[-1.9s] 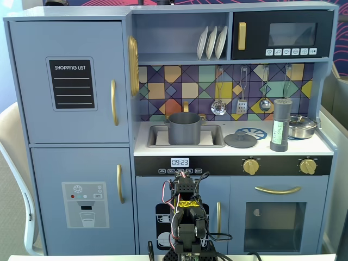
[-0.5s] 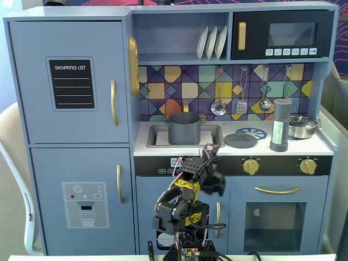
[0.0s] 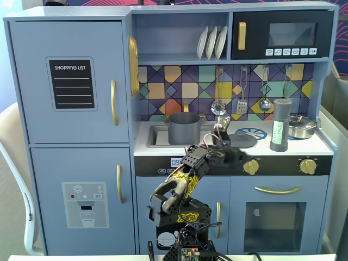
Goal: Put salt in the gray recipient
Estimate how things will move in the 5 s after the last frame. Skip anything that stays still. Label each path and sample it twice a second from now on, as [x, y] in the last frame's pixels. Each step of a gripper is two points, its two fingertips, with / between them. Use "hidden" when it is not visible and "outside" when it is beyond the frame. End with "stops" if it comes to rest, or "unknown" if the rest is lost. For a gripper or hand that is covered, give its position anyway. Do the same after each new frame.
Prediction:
gray salt shaker with green label: [281, 125] [281, 125] [281, 125] [281, 125] [281, 125] [277, 123] [258, 112] [238, 101] [217, 90] [187, 82] [179, 86]
black robot gripper: [231, 160]/[250, 158] [251, 136]/[271, 135] [259, 136]/[278, 134] [269, 129]/[289, 127] [274, 125]/[296, 123] [272, 121]/[295, 120] [252, 110]/[274, 112] [232, 100]/[252, 104] [210, 90]/[228, 94] [180, 86]/[191, 77] [173, 91]/[183, 79]

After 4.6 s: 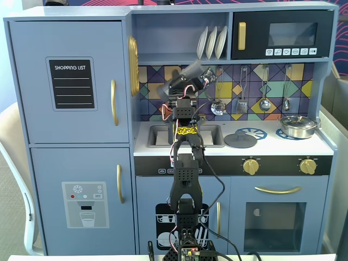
gray salt shaker with green label: [181, 80] [179, 87] [176, 94] [176, 95] [177, 93] [178, 91] [162, 74] [181, 97] [201, 91] [220, 86] [240, 80]
black robot gripper: [174, 85]/[184, 73] [172, 92]/[183, 81] [171, 99]/[183, 88] [171, 101]/[183, 89] [171, 98]/[185, 86] [172, 96]/[186, 83] [157, 79]/[171, 65] [175, 101]/[189, 89] [194, 93]/[210, 87] [213, 86]/[231, 85] [233, 78]/[251, 83]

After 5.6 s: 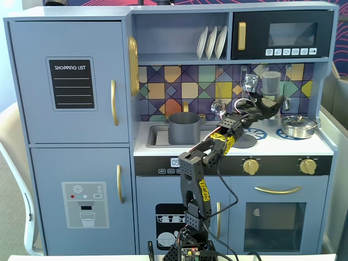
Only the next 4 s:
gray salt shaker with green label: [271, 99] [275, 114] [276, 122] [277, 124] stops
black robot gripper: [263, 99]/[284, 97] [268, 112]/[287, 110] [269, 120]/[288, 118] [270, 123]/[290, 122] [270, 129]/[290, 129] [238, 145]/[254, 144] [199, 174]/[208, 174] [186, 196]/[191, 196] [186, 202]/[190, 202]

